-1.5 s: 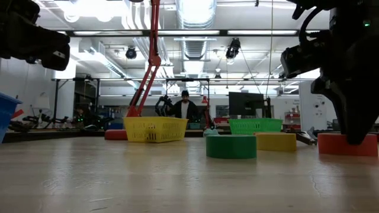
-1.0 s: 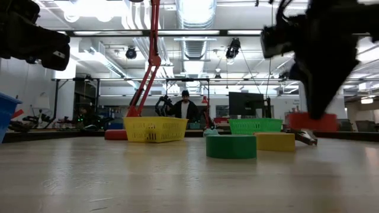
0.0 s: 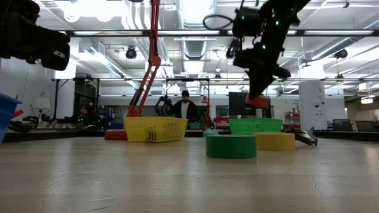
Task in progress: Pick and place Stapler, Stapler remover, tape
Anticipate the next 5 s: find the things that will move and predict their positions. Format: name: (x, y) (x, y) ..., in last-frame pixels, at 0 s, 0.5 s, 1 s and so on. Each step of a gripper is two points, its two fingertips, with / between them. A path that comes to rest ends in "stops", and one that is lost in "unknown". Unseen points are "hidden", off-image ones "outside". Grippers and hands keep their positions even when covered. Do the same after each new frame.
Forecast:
orange tape roll: (268, 138) (268, 138) (268, 138) (268, 138) (268, 138) (268, 138) (268, 138) (268, 138) (268, 138) (246, 121) (229, 94)
robot's right gripper: (253, 99)/(253, 99) (254, 114)/(255, 114) (253, 128)/(255, 128) (254, 127)/(257, 127) (248, 114)/(255, 115) (247, 100)/(252, 103) (254, 110)/(262, 113) (258, 128)/(266, 129) (260, 141)/(265, 141) (239, 124)/(241, 125) (214, 86)/(216, 87)

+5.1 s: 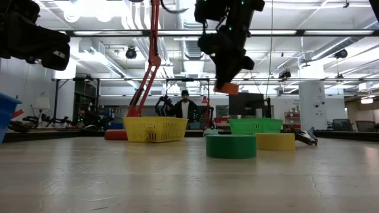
orange tape roll: (226, 88) (246, 104) (258, 116) (256, 119) hidden hidden hidden hidden hidden hidden hidden
robot's right gripper: (222, 89)/(223, 89) (244, 107)/(246, 107) (250, 120)/(252, 120) (250, 123)/(252, 123) (251, 126)/(252, 126) (250, 127)/(252, 126) (253, 129)/(255, 129) (252, 128)/(257, 127) (249, 115)/(255, 115) (242, 96)/(245, 98) (262, 90)/(262, 95)

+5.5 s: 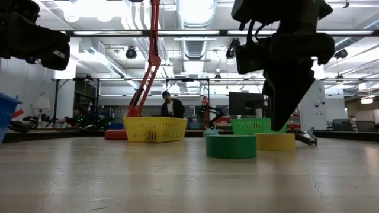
yellow tape roll: (275, 142) (276, 142) (247, 110) (229, 91) hidden hidden hidden hidden hidden hidden hidden
robot's right gripper: (277, 126)/(275, 128) (278, 138)/(277, 138) (253, 119)/(253, 119) (235, 90)/(236, 89) (244, 108)/(245, 108) (251, 119)/(252, 119) (248, 122)/(250, 122) (243, 117)/(246, 118) (246, 119)/(248, 119) (249, 130)/(249, 130) (240, 112)/(240, 112)

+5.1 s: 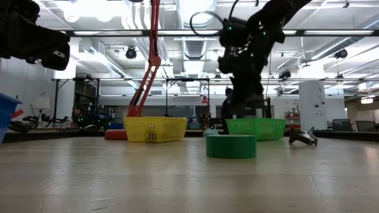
green tape roll: (231, 147) (231, 147) (231, 147) (231, 147) (231, 147) (231, 147) (231, 147) (228, 130) (242, 94) (253, 105) (255, 116)
robot's right gripper: (232, 108)/(232, 108) (215, 81)/(216, 83) (204, 70)/(205, 86) (226, 107)/(220, 115) (235, 127)/(229, 131) (241, 137)/(236, 138) (240, 147)/(236, 146) (227, 142)/(226, 142) (235, 87)/(235, 87) (247, 110)/(248, 110) (246, 117)/(250, 118)

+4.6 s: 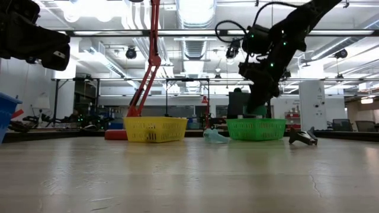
green tape roll: (255, 110) (255, 117) stops
black staple remover: (303, 137) (303, 137) (303, 137) (302, 137) (301, 137) (279, 113) (243, 73) (218, 38) (186, 29) (173, 18) (173, 14)
robot's left gripper: (66, 48)/(63, 46) (66, 48)/(63, 46) (66, 48)/(63, 46) (66, 48)/(63, 47) (66, 48)/(63, 47) (74, 48)/(72, 47) (81, 27)/(80, 24) (103, 31)/(99, 17) (142, 10)/(141, 0) (157, 15)/(159, 8) (165, 8)/(166, 1)
robot's right gripper: (248, 113)/(249, 113) (244, 113)/(248, 115) (272, 102)/(279, 106) (304, 123)/(313, 127) (312, 132)/(316, 134) (296, 125)/(296, 125) (249, 74)/(249, 74) (228, 42)/(228, 42) (194, 30)/(194, 30) (183, 16)/(183, 16) (182, 14)/(182, 14)

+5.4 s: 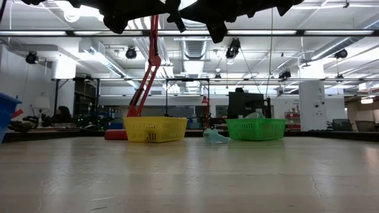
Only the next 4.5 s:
black staple remover: (174, 14) (104, 19) (62, 22) hidden hidden hidden hidden hidden hidden hidden
light teal stapler: (216, 137) (216, 137) (216, 137) (216, 137) (216, 137) (216, 136) (209, 94) (195, 33) (180, 15) (175, 5)
robot's left gripper: (165, 9)/(166, 9) outside outside outside outside outside (68, 33)/(56, 5) (118, 23)/(118, 4) (146, 18)/(149, 3) (159, 11)/outside
robot's right gripper: (182, 14)/(182, 14) (191, 24)/(190, 27) (210, 78)/(211, 83) (212, 122)/(214, 121) (213, 126)/(212, 124) (215, 137)/(214, 135) (208, 120)/(208, 120) outside outside outside

